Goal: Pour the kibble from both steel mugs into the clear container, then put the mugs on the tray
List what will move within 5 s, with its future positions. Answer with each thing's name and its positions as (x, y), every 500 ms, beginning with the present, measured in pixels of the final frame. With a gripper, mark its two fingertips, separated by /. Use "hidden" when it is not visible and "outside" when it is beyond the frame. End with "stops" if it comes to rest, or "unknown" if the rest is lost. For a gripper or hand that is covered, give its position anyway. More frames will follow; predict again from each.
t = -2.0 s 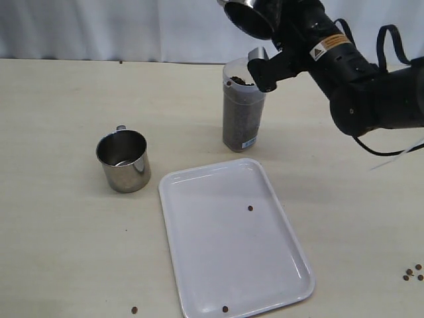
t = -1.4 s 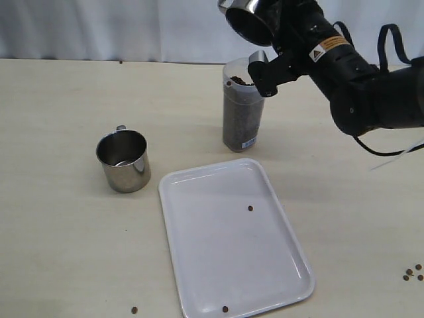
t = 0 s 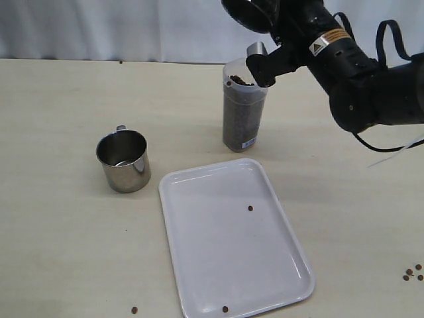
steel mug: (257, 5) (286, 0) hidden (346, 103) (285, 182) (252, 206) (230, 211) (231, 197) (233, 191) stops
robot's right gripper: outside outside outside (328, 101)/(372, 83) (259, 219)/(281, 185) (231, 238)/(245, 202) (218, 242)/(228, 207) (218, 224)/(231, 194) (219, 218)/(234, 189) stops

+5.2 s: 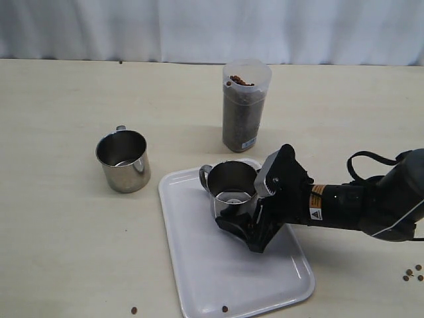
robot's right gripper: (218, 218)/(235, 187) (226, 220)/(244, 187) (241, 225)/(260, 189) (257, 246)/(281, 212) (278, 233)/(280, 231) (300, 229)/(302, 228) (309, 224)/(312, 222) outside outside outside outside

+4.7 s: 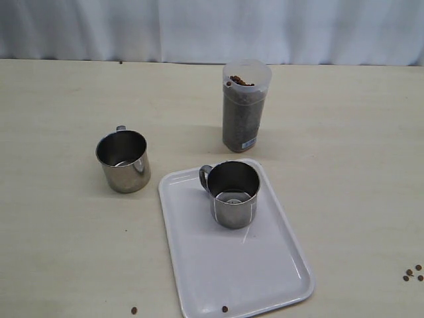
steel mug: (124, 160) (124, 160) (124, 160) (124, 160) (124, 160) (124, 160) (124, 160) (124, 160) (124, 160) (123, 156) (122, 150)
robot's left gripper: outside outside outside outside outside outside (36, 171)/(36, 171) (60, 181)/(86, 198) (92, 171)/(118, 197) (105, 148)/(131, 172) (109, 138)/(136, 163)

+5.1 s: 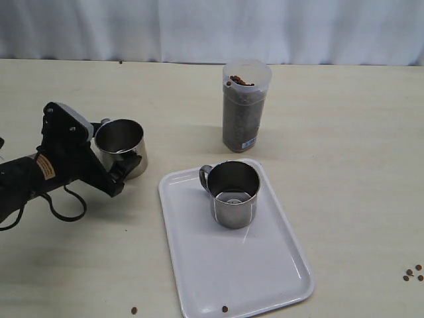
steel mug: (233, 194) (233, 194) (233, 194) (233, 194) (233, 194) (239, 195) (246, 196) stops
steel mug: (121, 148) (120, 144) (120, 140) (138, 139) (159, 164) (187, 187) (195, 195) (191, 192) (192, 189) stops
robot's left gripper: (111, 133)/(138, 158) (113, 132)/(140, 153) (119, 129)/(143, 147) (149, 125)/(166, 151) (168, 151)/(180, 179) (195, 177)/(206, 209) (206, 185)/(208, 222) (200, 181)/(205, 217) (202, 177)/(210, 210) (201, 175)/(210, 212) (193, 165)/(204, 202)

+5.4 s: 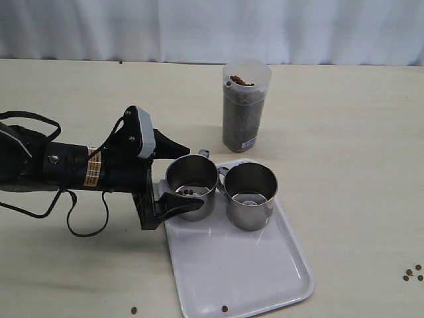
robot's left gripper: (193, 164)/(202, 202) (194, 137)/(205, 177) (175, 101)/(177, 104) outside outside outside outside outside outside stops

